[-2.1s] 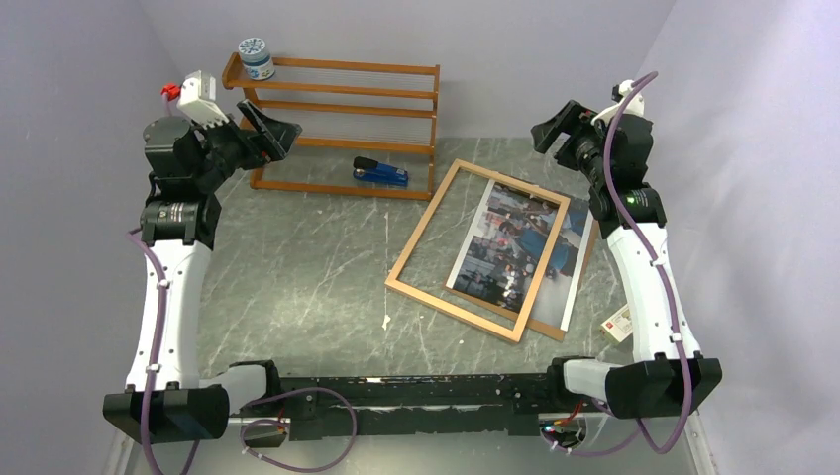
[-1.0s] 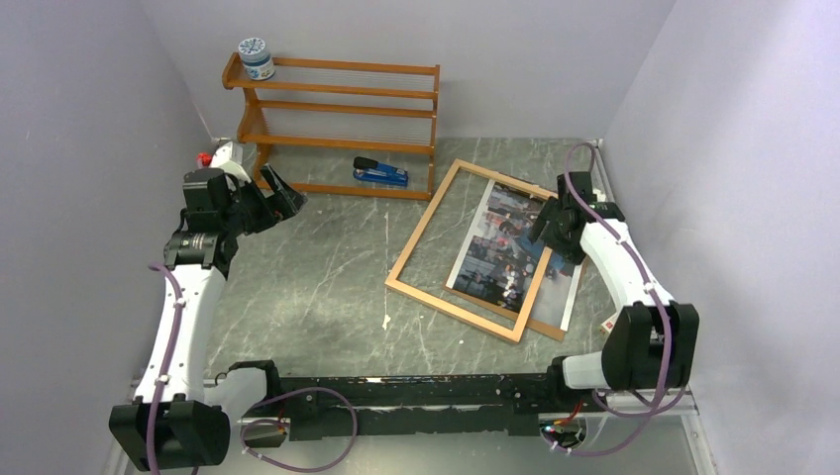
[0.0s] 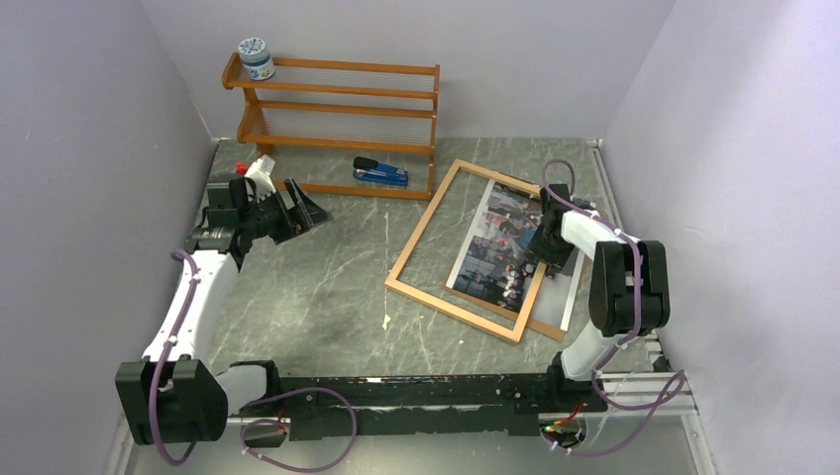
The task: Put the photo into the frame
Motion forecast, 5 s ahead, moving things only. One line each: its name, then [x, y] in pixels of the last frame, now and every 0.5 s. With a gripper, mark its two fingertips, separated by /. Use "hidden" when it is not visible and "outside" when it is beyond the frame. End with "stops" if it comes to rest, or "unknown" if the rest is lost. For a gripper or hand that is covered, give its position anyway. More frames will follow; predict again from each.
light wooden picture frame: [482, 245] [484, 243] [497, 235] [497, 240] [496, 246] [505, 236] [490, 228] [471, 181] [485, 180] [483, 187] [498, 214]
robot's left gripper: [309, 227]/[331, 215] [352, 231]/[373, 224] [467, 248]/[489, 258] [513, 281]/[533, 298] [521, 296]/[540, 313] [524, 308]/[527, 310] [512, 292]/[517, 295] [500, 221]/[504, 220] [504, 206]/[507, 202] [497, 212]/[500, 209] [432, 205]/[456, 206]
robot's right gripper: [534, 263]/[549, 271] [539, 266]/[547, 270] [551, 265]/[559, 270] [549, 275]/[557, 280] [547, 276]/[555, 282] [543, 271]/[558, 284] [547, 240]/[569, 269] [535, 186]/[547, 215] [516, 156]/[518, 175] [494, 149]/[495, 156] [478, 167]/[480, 175]

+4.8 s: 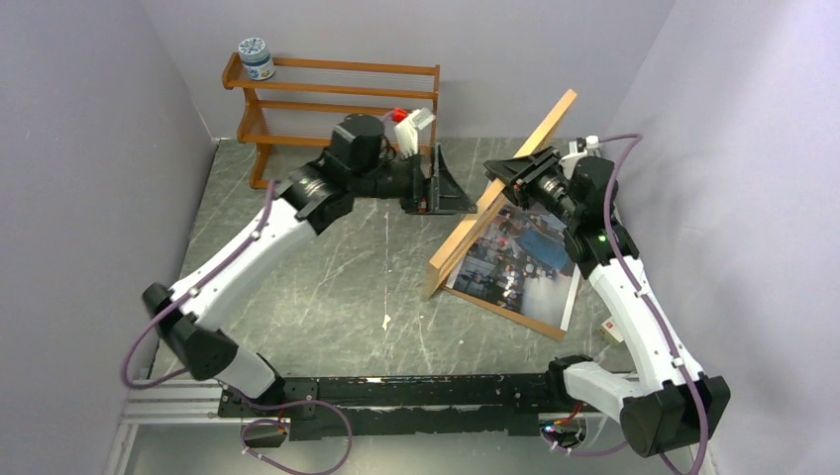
light wooden picture frame: [499, 203] [497, 236] [481, 259] [453, 263] [439, 264] [433, 266] [433, 266] [433, 266] [430, 269] [412, 281] [384, 288]
robot's left gripper: [456, 210]/[476, 207] [365, 211]/[400, 214] [320, 227]/[358, 228] [310, 248]/[350, 248] [313, 261]/[353, 260] [317, 268]/[357, 261] [315, 292]/[350, 279] [330, 290]/[361, 276] [331, 286]/[357, 271] [315, 273]/[341, 259] [290, 254]/[315, 239]
robot's right gripper: [486, 163]/[487, 169] [469, 186]/[474, 193] [443, 206]/[449, 213] [402, 214]/[407, 220] [379, 219]/[386, 230] [396, 209]/[413, 235] [463, 192]/[492, 201] [482, 224]/[509, 214] [481, 229]/[501, 222] [478, 252]/[500, 249] [447, 287]/[470, 287]

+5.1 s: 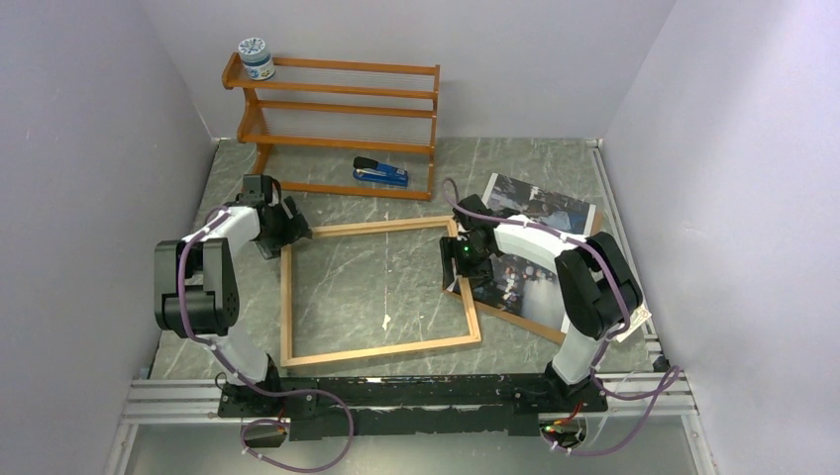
robot's left gripper: [287, 253]/[312, 237] [280, 244]/[309, 227] [287, 234]/[315, 218] [324, 226]/[349, 213] [373, 229]/[397, 222] [455, 210]/[473, 210] [487, 235]/[502, 234] [497, 249]/[513, 253] stops
robot's right gripper: [443, 287]/[467, 287] [446, 244]/[477, 246] [535, 209]/[558, 227] [576, 202]/[598, 221] [590, 197]/[614, 213] [584, 200]/[606, 215] [583, 193]/[602, 209] [578, 187]/[594, 202] [570, 188]/[583, 202] [567, 189]/[579, 204] [561, 188]/[569, 199]

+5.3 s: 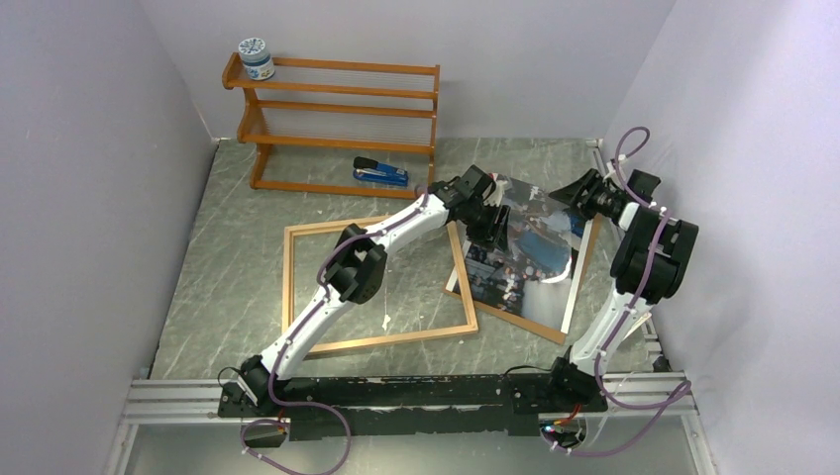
light wooden picture frame: [373, 282] [372, 279] [374, 275] [374, 274] [374, 274] [374, 274] [374, 274] [374, 274] [374, 274] [379, 273] [400, 269]
clear glazing sheet: [520, 236] [521, 229] [527, 208] [514, 194] [491, 196] [477, 206] [470, 214] [474, 212] [492, 206] [507, 205] [511, 207]
robot's left gripper: [491, 249]/[506, 252] [482, 243]/[500, 246] [449, 209]/[475, 214] [386, 185]/[419, 184] [331, 206]/[364, 194] [357, 225]/[370, 192] [379, 239]/[387, 202] [364, 237]/[377, 202] [278, 273]/[309, 253] [281, 291]/[304, 276] [311, 291]/[312, 290]
robot's right gripper: [550, 194]/[556, 204] [554, 200]/[554, 200] [581, 168]/[581, 168] [583, 141]/[583, 142] [534, 148]/[534, 148] [512, 166]/[512, 166] [499, 177]/[499, 178] [498, 173]/[498, 173] [505, 181]/[505, 182] [505, 183]/[505, 183] [514, 178]/[514, 178]

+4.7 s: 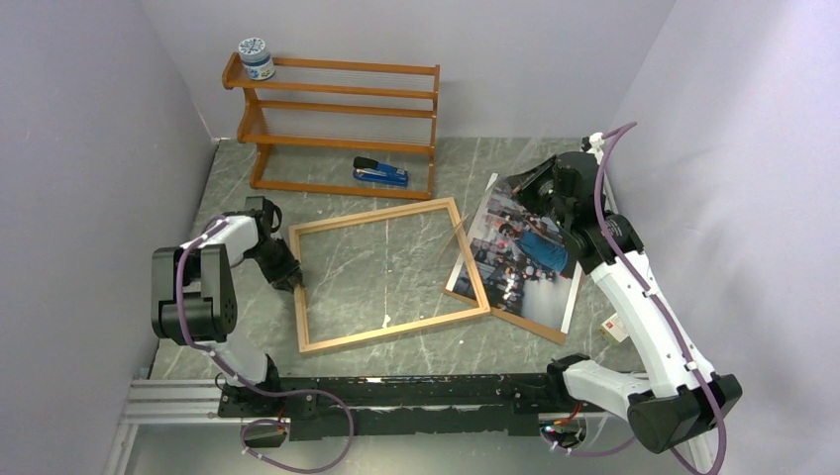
light wooden picture frame: [383, 272] [416, 266] [439, 239] [474, 245] [477, 248] stops
clear glazing sheet: [512, 206] [509, 207] [507, 206] [508, 209] [505, 208] [492, 205] [477, 201] [466, 214] [470, 237] [474, 248] [477, 252]
robot's left gripper: [297, 290]/[303, 285] [335, 294]/[336, 293] [376, 295]/[377, 294] [414, 306]/[415, 305] [427, 310]/[431, 303] [408, 322]/[427, 298] [330, 292]/[348, 265] [311, 258]/[330, 237] [347, 233]/[365, 216] [368, 237]/[386, 225] [374, 236]/[391, 225]
robot's right gripper: [510, 179]/[510, 179] [514, 178]/[514, 178] [507, 173]/[507, 174] [520, 173]/[520, 173] [521, 174]/[521, 174] [512, 162]/[512, 162] [483, 151]/[483, 151] [470, 186]/[470, 186] [492, 232]/[492, 232] [501, 256]/[501, 256] [508, 265]/[508, 265]

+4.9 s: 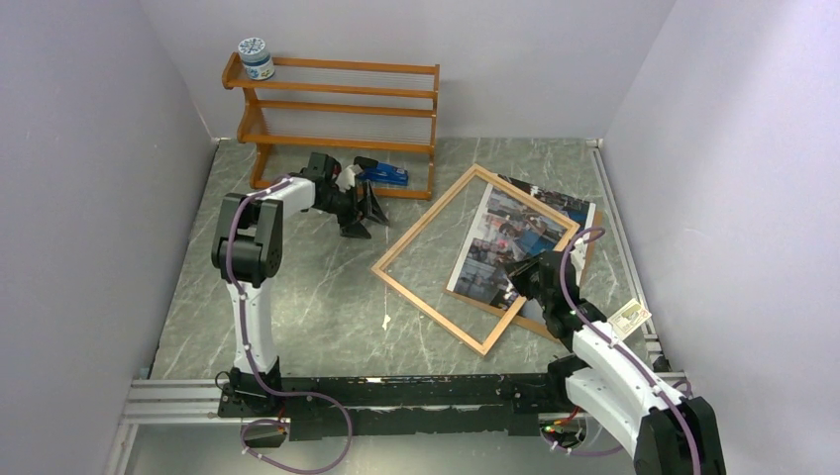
robot's left gripper: [372, 236]/[389, 224] [388, 237]/[404, 231] [390, 238]/[406, 235] [390, 238]/[405, 235] [399, 241]/[413, 239] stops
robot's right gripper: [506, 265]/[506, 265] [514, 266]/[514, 267] [515, 270]/[515, 270] [515, 267]/[515, 267] [516, 263]/[516, 263] [514, 260]/[514, 260] [509, 263]/[513, 268] [508, 258]/[525, 276] [523, 266]/[543, 287] [521, 272]/[541, 293] [504, 277]/[522, 297]

